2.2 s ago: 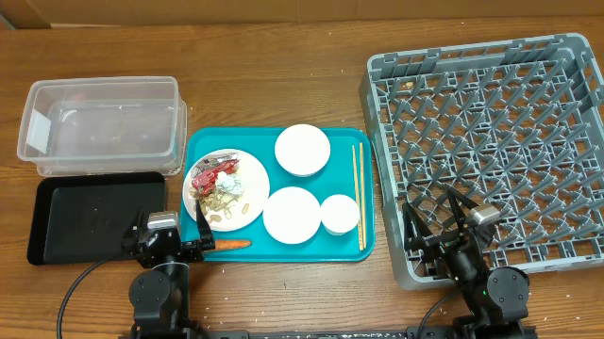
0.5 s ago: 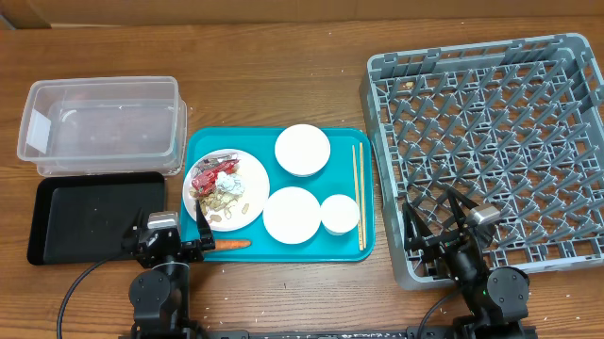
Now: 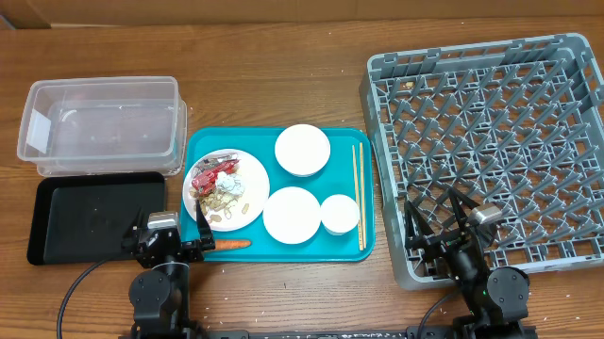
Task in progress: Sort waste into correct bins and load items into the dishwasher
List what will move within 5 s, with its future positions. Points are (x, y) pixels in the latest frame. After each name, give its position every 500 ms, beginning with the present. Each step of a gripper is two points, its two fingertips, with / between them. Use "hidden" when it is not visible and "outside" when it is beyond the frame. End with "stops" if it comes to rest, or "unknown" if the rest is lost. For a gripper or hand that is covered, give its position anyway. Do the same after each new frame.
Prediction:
red and silver foil wrapper: (213, 173) (213, 173) (213, 173) (213, 173) (213, 173) (213, 173) (213, 173) (213, 173) (213, 173) (213, 173) (208, 151)
robot's left gripper: (144, 209)/(196, 203) (151, 215)/(201, 206) (152, 200)/(205, 193) (172, 196)/(220, 187) (179, 197)/(225, 186) (182, 198)/(228, 185) (192, 197)/(236, 185) (195, 197)/(238, 182) (178, 200)/(221, 180) (196, 187)/(205, 183) (198, 177)/(198, 177)
robot's right gripper: (403, 205)/(447, 191) (408, 206)/(451, 196) (415, 194)/(464, 192) (412, 166)/(463, 163) (425, 168)/(478, 172) (430, 179)/(483, 187) (470, 174)/(520, 196) (466, 175)/(515, 197) stops

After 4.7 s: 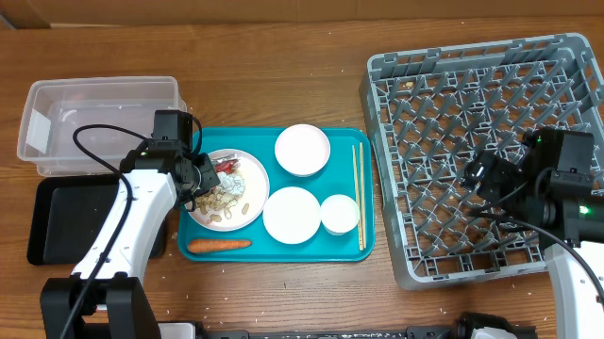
red and silver foil wrapper: (213, 173) (205, 136) (156, 88) (150, 130) hidden (149, 138) hidden hidden hidden (142, 136) (128, 131)
crumpled white tissue: (230, 184) (229, 182) (228, 182) (228, 182) (228, 182) (228, 182) (226, 173) (223, 162) hidden hidden (139, 151)
robot's left gripper: (200, 185)/(200, 185) (192, 153)/(192, 153) (139, 110)/(139, 110) (105, 129)/(138, 110) (180, 143)/(216, 130) (208, 175)/(241, 166) (223, 186)/(234, 183) (222, 175)/(222, 175) (193, 134)/(194, 134) (125, 126)/(141, 117) (132, 145)/(162, 129)

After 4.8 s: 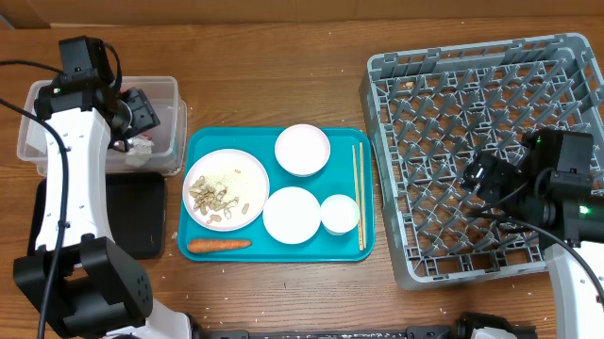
white cup: (340, 214) (340, 214) (340, 214) (340, 214) (340, 214) (340, 214) (341, 213) (342, 213) (343, 211) (342, 204) (328, 161)
robot's left gripper: (120, 134)/(150, 119) (166, 161)/(197, 149) (199, 174)/(235, 169) (221, 168)/(258, 166) (314, 187)/(342, 194) (328, 206)/(341, 210) (319, 199)/(341, 205) (314, 189)/(337, 196) (323, 201)/(332, 204) (328, 204)/(328, 204) (312, 143)/(312, 143)
robot's right gripper: (462, 175)/(511, 196) (439, 178)/(483, 188) (384, 200)/(422, 195) (378, 192)/(419, 188) (433, 173)/(481, 185) (438, 175)/(488, 187) (438, 175)/(488, 188) (438, 175)/(488, 188) (438, 175)/(488, 188) (438, 175)/(488, 188) (425, 151)/(473, 160)

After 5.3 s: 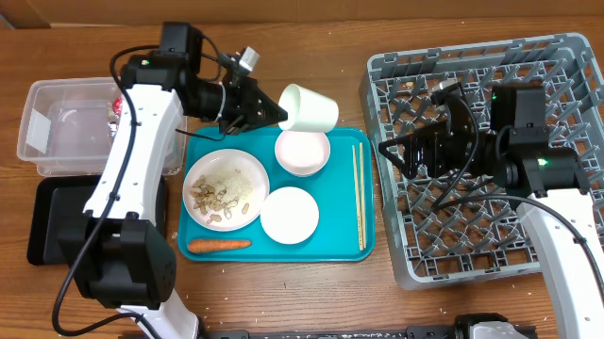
white cup: (308, 109) (350, 114) (363, 122) (365, 123) (364, 123) (411, 112) (503, 124) (583, 170) (573, 196) (563, 208) (557, 208)
robot's left gripper: (288, 115)/(288, 115) (330, 120)/(330, 120) (345, 128)/(345, 128) (344, 129)/(344, 129) (341, 131)/(344, 128) (302, 142)/(308, 141) (255, 139)/(262, 138) (250, 139)/(257, 139) stops
robot's right gripper: (377, 152)/(409, 134) (353, 149)/(375, 111) (342, 153)/(358, 116) (342, 148)/(357, 113) (344, 147)/(357, 117) (370, 133)/(396, 120) (512, 117)/(547, 128) (571, 165)/(597, 190) (569, 182)/(595, 207) (559, 178)/(600, 217) (552, 157)/(586, 195)

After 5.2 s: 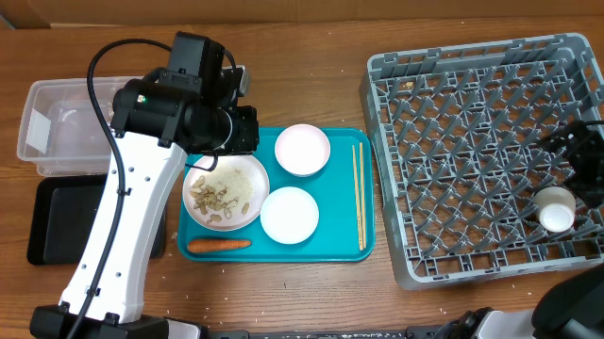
pale pink bowl: (302, 150) (302, 150) (302, 150) (303, 149) (306, 147) (309, 145) (343, 105) (507, 44) hidden hidden (588, 86)
robot's left gripper: (248, 141)/(258, 140) (226, 151)/(252, 149) (218, 151)/(246, 149) (217, 151)/(245, 149) (217, 151)/(245, 149) (217, 151)/(245, 149) (215, 151)/(243, 149) (211, 149)/(241, 147) stops
robot's right gripper: (534, 144)/(565, 179) (400, 140)/(436, 144) (333, 147)/(362, 140) (325, 142)/(351, 138) (334, 148)/(341, 148) (335, 149)/(336, 149) (362, 98)/(362, 98) (534, 45)/(534, 45) outside outside (559, 101)/(568, 101)

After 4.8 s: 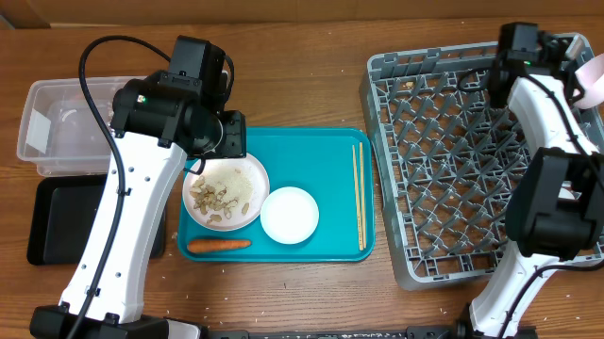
pale pink bowl: (593, 81) (581, 93) (582, 93) (582, 93) (582, 93) (592, 91) hidden hidden (581, 102) (532, 101) (524, 100)
robot's right gripper: (577, 99)/(586, 99) (551, 108)/(561, 109) (566, 76)/(588, 87) outside outside outside outside outside (587, 112)/(587, 112) (503, 117)/(537, 115) (488, 109)/(538, 110)

